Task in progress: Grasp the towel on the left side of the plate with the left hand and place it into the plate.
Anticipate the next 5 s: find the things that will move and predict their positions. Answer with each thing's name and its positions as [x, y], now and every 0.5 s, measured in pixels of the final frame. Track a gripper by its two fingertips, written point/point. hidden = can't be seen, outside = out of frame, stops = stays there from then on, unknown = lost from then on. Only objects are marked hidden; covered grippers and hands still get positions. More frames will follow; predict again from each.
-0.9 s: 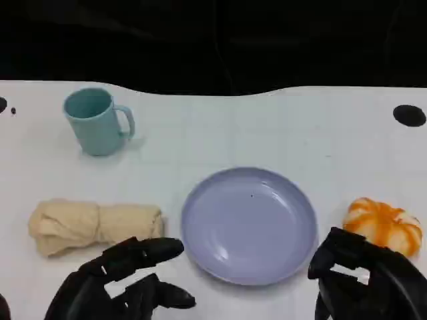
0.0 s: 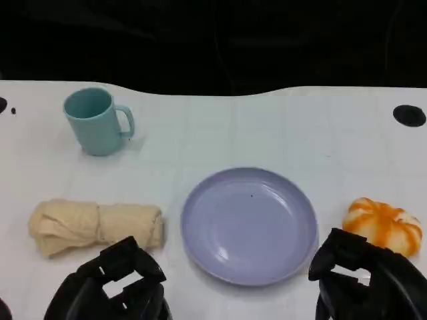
rolled beige towel: [96, 227] [96, 227] [96, 227] [96, 227] [96, 227] [96, 227] [95, 226] [89, 222] [117, 198] [174, 167] [217, 179]
left black robot gripper: [160, 286]/[165, 279] [151, 281]/[156, 274] [148, 277]/[154, 238] [115, 261]/[132, 188] [110, 247]/[129, 171] [109, 246]/[129, 193] [112, 245]/[127, 204] [110, 239]/[122, 195] [135, 218]/[148, 169] [185, 193]/[201, 141] [220, 205]/[244, 159]
right black robot gripper: [322, 279]/[311, 279] [319, 283]/[308, 283] [317, 286]/[305, 286] [314, 288]/[302, 289] [318, 289]/[306, 290] [321, 293]/[309, 294] [321, 294]/[310, 296] [322, 295]/[310, 296] [321, 295]/[310, 297] [320, 296]/[308, 297] [319, 292]/[307, 293]

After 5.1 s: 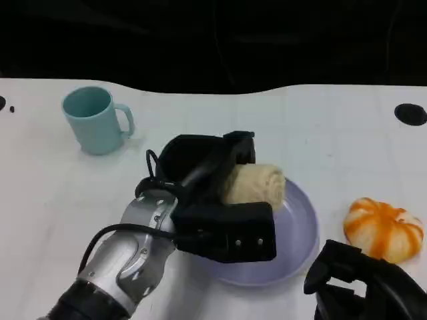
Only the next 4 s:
rolled beige towel: [223, 183] [235, 215] [235, 218] [236, 221] stops
left black robot gripper: [225, 208]/[251, 163] [230, 230]/[268, 176] [201, 240]/[237, 190] [173, 249]/[205, 203] [150, 262]/[176, 226] [150, 287]/[158, 283] [154, 285]/[161, 281] [160, 285]/[166, 280] [162, 285]/[167, 280]
right black robot gripper: [318, 291]/[306, 292] [318, 289]/[306, 289] [315, 287]/[303, 287] [312, 286]/[300, 286] [310, 284]/[298, 284] [309, 283]/[298, 283] [321, 275]/[310, 275] [327, 269]/[317, 268] [329, 267]/[318, 264]

